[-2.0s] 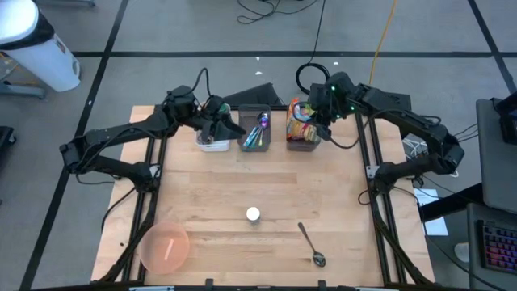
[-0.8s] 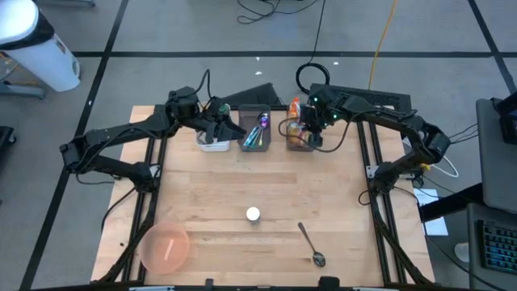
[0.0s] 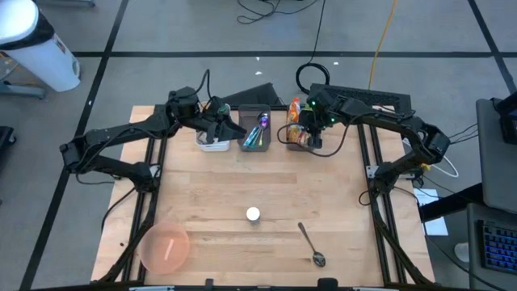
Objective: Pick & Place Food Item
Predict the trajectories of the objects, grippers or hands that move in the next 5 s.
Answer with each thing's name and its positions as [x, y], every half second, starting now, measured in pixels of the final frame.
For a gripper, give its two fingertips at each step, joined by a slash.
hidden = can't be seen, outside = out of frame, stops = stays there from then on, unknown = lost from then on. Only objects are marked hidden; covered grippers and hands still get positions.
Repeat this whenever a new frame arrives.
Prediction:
robot's left gripper: [247, 133]/[244, 136] [247, 134]/[245, 138] [248, 134]/[246, 138] [254, 137]/[254, 143] [246, 191]/[244, 202] [241, 198]/[241, 212] [249, 195]/[250, 210] [252, 202]/[254, 215] [255, 191]/[258, 203] [251, 181]/[257, 194] [253, 197]/[260, 215]
robot's right gripper: [302, 129]/[302, 129] [302, 129]/[303, 124] [298, 118]/[302, 108] [288, 139]/[289, 132] [285, 188]/[284, 181] [274, 202]/[274, 194] [272, 192]/[272, 183] [279, 195]/[279, 186] [281, 194]/[282, 185] [281, 192]/[282, 183] [295, 188]/[294, 177]

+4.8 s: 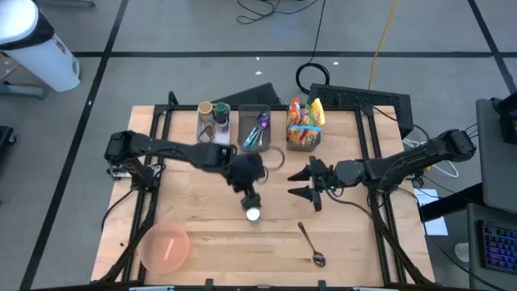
white-capped spice jar: [254, 216] [254, 216] [254, 216] [254, 216] [253, 216] [250, 205] [244, 180] [228, 148] [216, 125] [218, 127] [219, 128]
robot's left gripper: [254, 191]/[261, 206] [251, 202]/[259, 221] [248, 203]/[257, 222] [249, 203]/[257, 222] [251, 204]/[257, 218] [250, 208]/[254, 218] [238, 179]/[241, 190] [224, 134]/[231, 144] [209, 112]/[218, 119] [209, 125]/[217, 132] [209, 122]/[217, 130]
robot's right gripper: [287, 190]/[287, 180] [300, 187]/[299, 176] [299, 189]/[298, 178] [299, 189]/[298, 178] [299, 189]/[298, 178] [299, 189]/[298, 178] [299, 189]/[299, 178] [299, 189]/[299, 178] [298, 182]/[299, 172] [298, 168]/[301, 159] [297, 157]/[302, 150]

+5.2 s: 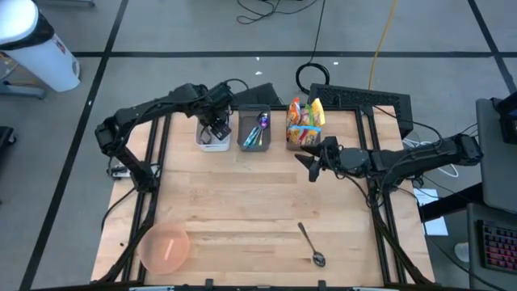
robot's left gripper: [212, 122]/[218, 129] [214, 128]/[221, 135] [217, 132]/[223, 138] [216, 130]/[223, 136] [217, 127]/[224, 133] [215, 134]/[222, 140] [214, 135]/[223, 141] [214, 133]/[224, 141] [216, 119]/[226, 127] [226, 94]/[230, 106] [236, 127]/[231, 144]

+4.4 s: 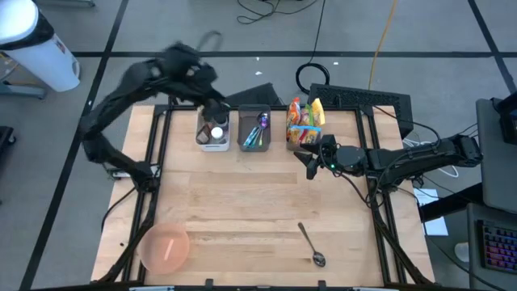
robot's left gripper: [225, 99]/[231, 110] [230, 118]/[226, 134] [252, 164]/[249, 177] [258, 183]/[256, 196] [263, 172]/[262, 184] [259, 190]/[258, 201] [254, 195]/[254, 205] stops
robot's right gripper: [294, 152]/[300, 145] [294, 152]/[299, 145] [290, 162]/[294, 156] [298, 206]/[299, 201] [322, 243]/[320, 236] [334, 280]/[330, 267] [319, 279]/[322, 268] [322, 273]/[329, 266] [320, 271]/[327, 265] [321, 266]/[325, 263] [323, 263]/[323, 263]

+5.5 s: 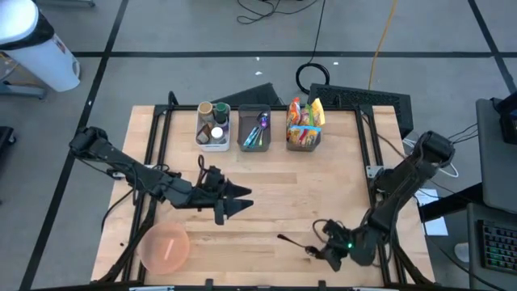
dark metal spoon: [300, 245] [292, 227] [289, 227] [283, 217] [277, 207] [276, 205] stops
robot's left gripper: [253, 192]/[254, 203] [257, 180]/[261, 200] [279, 180]/[281, 202] [281, 182]/[279, 204] [273, 183]/[271, 204] [272, 180]/[269, 201] [276, 186]/[272, 206] [275, 190]/[273, 202] [271, 190]/[269, 202] [271, 193]/[270, 200] [269, 199]/[269, 201]
robot's right gripper: [316, 258]/[316, 258] [308, 240]/[308, 240] [306, 241]/[306, 241] [304, 237]/[304, 237] [295, 222]/[295, 222] [293, 219]/[293, 219] stops

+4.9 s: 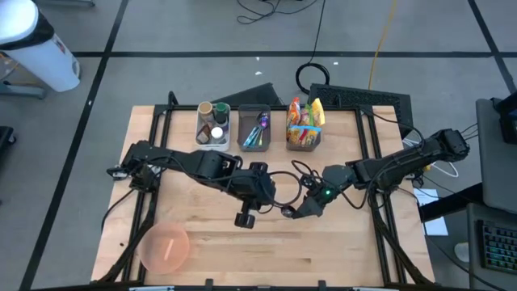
dark metal spoon: [274, 205] [274, 205] [274, 202] [276, 192] [273, 177] [269, 163] [266, 150] [263, 142] [260, 135] [258, 129] [257, 129]
robot's left gripper: [270, 199]/[269, 201] [270, 199]/[269, 200] [270, 199]/[270, 199] [272, 194]/[272, 194] [269, 180]/[269, 180] [256, 153]/[256, 153] [257, 156]/[257, 156] [251, 133]/[251, 133] [259, 126]/[259, 126] [254, 129]/[254, 129] [253, 128]/[253, 128]
robot's right gripper: [293, 218]/[293, 218] [293, 218]/[293, 218] [291, 218]/[291, 216] [292, 207]/[292, 203] [306, 177]/[306, 172] [307, 173]/[307, 167] [307, 173]/[306, 167] [306, 167]/[305, 161] [306, 156]/[306, 151] [306, 148]/[306, 144] [305, 150]/[306, 145]

